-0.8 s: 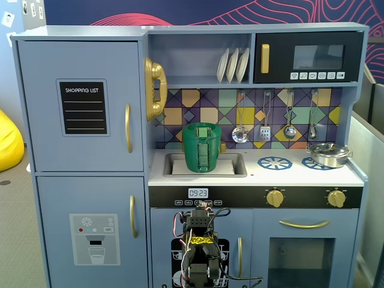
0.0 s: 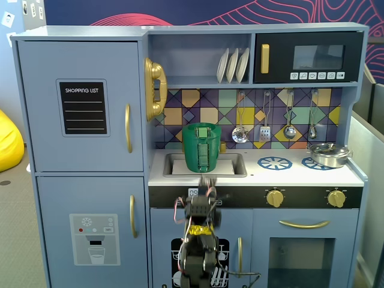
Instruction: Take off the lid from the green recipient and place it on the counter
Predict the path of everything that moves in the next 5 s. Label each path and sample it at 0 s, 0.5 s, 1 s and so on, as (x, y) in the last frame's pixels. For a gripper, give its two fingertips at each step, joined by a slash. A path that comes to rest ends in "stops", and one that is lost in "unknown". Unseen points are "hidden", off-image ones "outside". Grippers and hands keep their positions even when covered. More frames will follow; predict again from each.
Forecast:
green lid: (202, 129) (202, 129) (202, 129) (202, 129) (202, 129) (202, 127) (241, 124) (271, 139) (274, 158) (275, 167) (274, 168)
black robot gripper: (200, 205)/(215, 206) (195, 154)/(213, 154) (195, 138)/(213, 138) (196, 133)/(213, 133) (196, 132)/(211, 131) (197, 130)/(209, 129) (231, 127)/(242, 128) (257, 142)/(269, 143) (261, 160)/(274, 161) (262, 166)/(275, 168) (260, 167)/(275, 170)

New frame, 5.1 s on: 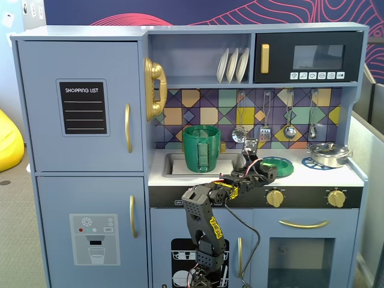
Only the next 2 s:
black robot gripper: (260, 167)/(275, 170) (258, 160)/(277, 161) (220, 180)/(240, 182) (203, 201)/(221, 202) (200, 221)/(213, 221)

